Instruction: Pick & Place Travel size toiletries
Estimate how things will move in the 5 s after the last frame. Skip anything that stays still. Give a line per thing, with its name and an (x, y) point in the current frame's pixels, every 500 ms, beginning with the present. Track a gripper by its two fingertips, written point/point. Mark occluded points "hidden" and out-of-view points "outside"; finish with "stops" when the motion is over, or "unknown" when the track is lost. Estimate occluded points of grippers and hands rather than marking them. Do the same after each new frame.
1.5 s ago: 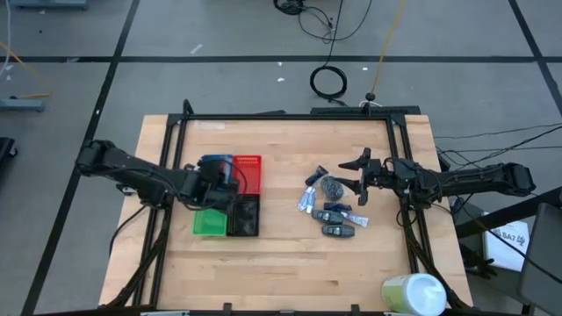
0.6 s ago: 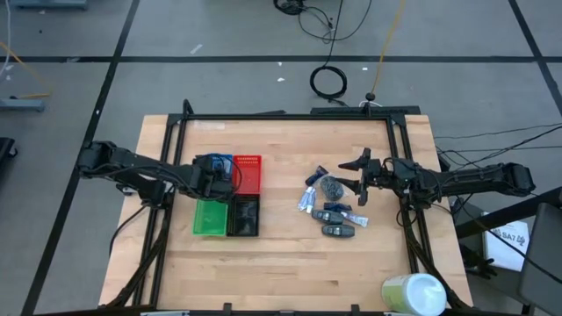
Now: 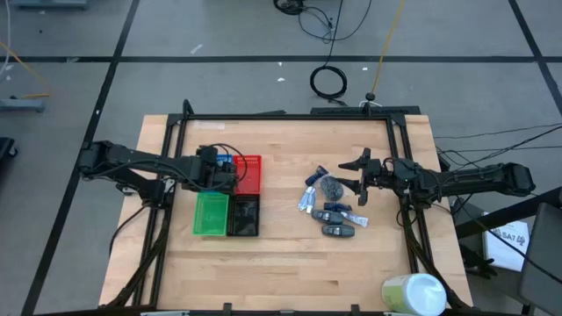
clear bag of dark items: (332, 188) (332, 188) (332, 188) (328, 186) (330, 186) (330, 182) (329, 177) (327, 180) (324, 193) (320, 205) (320, 211)
robot's left gripper: (204, 158)/(222, 162) (223, 152)/(238, 159) (277, 168)/(280, 185) (279, 180)/(278, 197) (269, 176)/(269, 192) (269, 176)/(269, 191) (269, 175)/(269, 191) (269, 175)/(269, 191) (269, 174)/(269, 190) (273, 177)/(273, 193) (293, 182)/(293, 198)
robot's right gripper: (336, 177)/(338, 166) (335, 181)/(338, 170) (328, 190)/(332, 177) (328, 192)/(333, 180) (330, 188)/(332, 185) (329, 183)/(329, 183) (328, 178)/(328, 178) (329, 175)/(329, 175) (326, 183)/(326, 183) (322, 199)/(322, 199) (328, 208)/(328, 208)

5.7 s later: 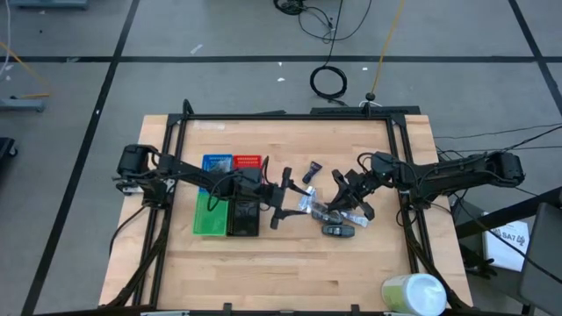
clear bag of dark items: (321, 212) (321, 212) (321, 212) (321, 211) (320, 211) (288, 188) (257, 165) (237, 165) (228, 177) (216, 176) (216, 174)
robot's left gripper: (311, 197)/(307, 213) (311, 193)/(308, 209) (324, 197)/(320, 213) (325, 202)/(322, 214) (322, 210)/(321, 211) (300, 194)/(300, 195) (259, 163)/(259, 163) (235, 161)/(235, 162) (242, 187)/(242, 188) (217, 192)/(217, 192) (201, 167)/(201, 167)
robot's right gripper: (328, 208)/(328, 208) (328, 208)/(328, 208) (328, 207)/(328, 207) (328, 208)/(328, 208) (329, 209)/(326, 206) (339, 209)/(331, 198) (346, 193)/(343, 182) (344, 176)/(344, 166) stops

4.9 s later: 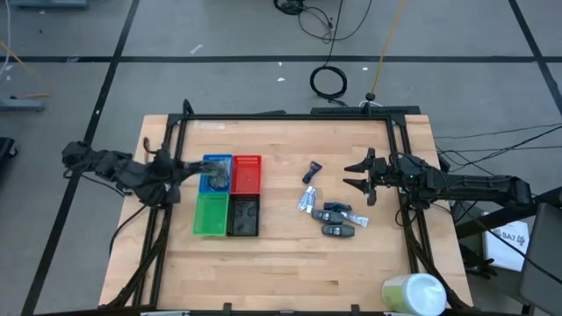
robot's left gripper: (202, 167)/(202, 167) (205, 166)/(205, 167) (206, 174)/(206, 174) (202, 169)/(210, 177) (204, 163)/(213, 175) (208, 171)/(215, 179) (214, 176)/(220, 182) (222, 162)/(227, 169) (242, 169)/(243, 180) stops
robot's right gripper: (344, 178)/(344, 169) (344, 178)/(344, 169) (344, 178)/(344, 169) (344, 178)/(344, 169) (344, 178)/(344, 169) (344, 178)/(344, 169) (344, 178)/(344, 169) (344, 178)/(344, 169) (342, 188)/(341, 179) (339, 207)/(339, 197) (341, 209)/(341, 200)

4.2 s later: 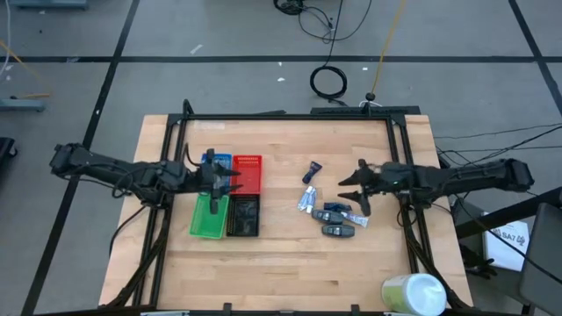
dark blue tube: (337, 207) (335, 206) (333, 204) (330, 202) (321, 196) (319, 194) (319, 191) (319, 191) (319, 190) (316, 187) (307, 183)
robot's left gripper: (243, 174)/(244, 184) (243, 172)/(244, 182) (243, 171)/(245, 181) (243, 171)/(245, 181) (255, 176)/(256, 186) (279, 183)/(280, 193) (309, 187)/(309, 210) (319, 180)/(320, 201) (317, 183)/(318, 197) (318, 185)/(318, 193) (309, 174)/(310, 182)
robot's right gripper: (338, 194)/(338, 185) (340, 211)/(341, 202) (340, 206)/(341, 201) (335, 199)/(335, 198) (325, 194)/(325, 193) (324, 189)/(324, 188) (324, 189)/(324, 188) (323, 189)/(324, 188) (324, 189)/(324, 188) (324, 189)/(324, 187) (325, 198)/(326, 186)

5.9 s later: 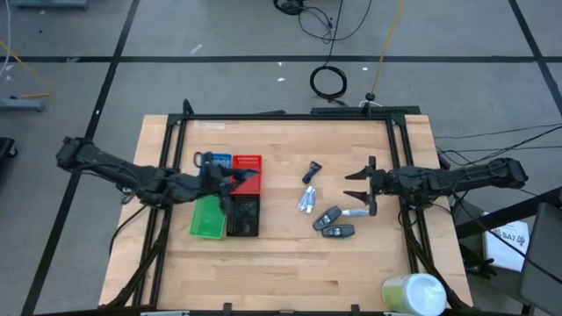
dark blue tube: (245, 174) (229, 180) (219, 194) (209, 207) (203, 216) hidden (210, 215) stops
robot's left gripper: (245, 172)/(247, 179) (229, 177)/(231, 185) (218, 179)/(220, 186) (207, 202)/(209, 207) (203, 209)/(205, 213) (204, 217)/(207, 222) (206, 214)/(210, 221) (206, 215)/(210, 221) (208, 218)/(211, 225) (237, 196)/(238, 206) (241, 168)/(244, 179)
robot's right gripper: (345, 191)/(345, 178) (353, 187)/(353, 177) (355, 185)/(355, 176) stops

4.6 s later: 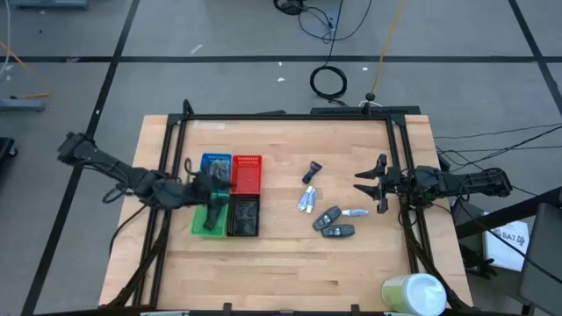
robot's left gripper: (239, 186)/(241, 196) (241, 167)/(244, 177) (241, 164)/(244, 174) (241, 161)/(244, 171) (241, 161)/(244, 171) (241, 161)/(244, 171) (240, 161)/(244, 171) (240, 161)/(244, 171) (240, 161)/(244, 171) (244, 165)/(248, 175) (257, 168)/(260, 178)
robot's right gripper: (355, 184)/(355, 176) (352, 177)/(354, 169) (332, 166)/(336, 155) (311, 173)/(311, 163) (307, 177)/(307, 167) (313, 181)/(313, 172) (323, 182)/(322, 172) (320, 181)/(319, 171) (323, 184)/(323, 177) (318, 179)/(318, 178) (299, 180)/(299, 179)

